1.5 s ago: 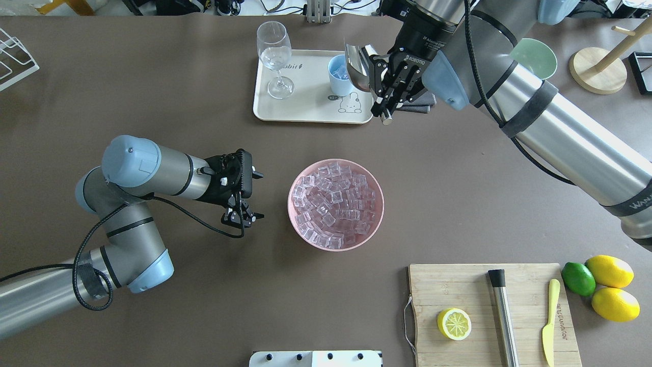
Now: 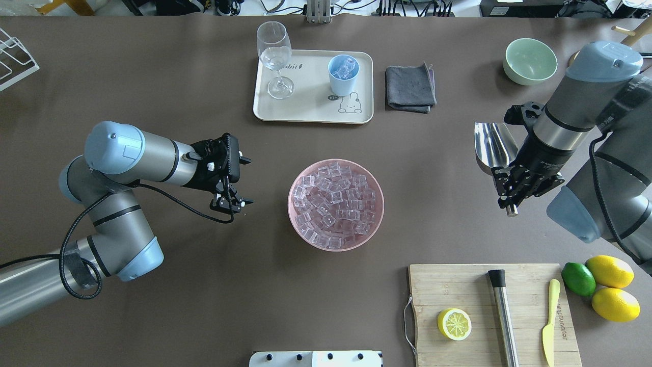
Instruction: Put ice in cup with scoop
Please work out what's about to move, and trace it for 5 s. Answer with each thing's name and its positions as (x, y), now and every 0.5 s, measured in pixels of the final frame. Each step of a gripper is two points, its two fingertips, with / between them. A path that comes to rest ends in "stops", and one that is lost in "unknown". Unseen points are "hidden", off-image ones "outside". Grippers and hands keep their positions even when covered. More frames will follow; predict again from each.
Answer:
metal scoop: (498, 159) (492, 169) (485, 179) (480, 186) stops
robot's left gripper: (250, 165)/(251, 201) (248, 159)/(251, 196) (245, 155)/(249, 193) (226, 145)/(231, 183) (179, 118)/(189, 156) (99, 88)/(117, 125) (22, 85)/(47, 119) outside outside outside outside
robot's right gripper: (499, 207)/(508, 208) (481, 217)/(489, 217) (480, 227)/(488, 228) (479, 232)/(487, 233) (474, 231)/(492, 233) (465, 226)/(501, 228) (479, 208)/(514, 208) (548, 185)/(583, 181) (645, 175)/outside outside outside

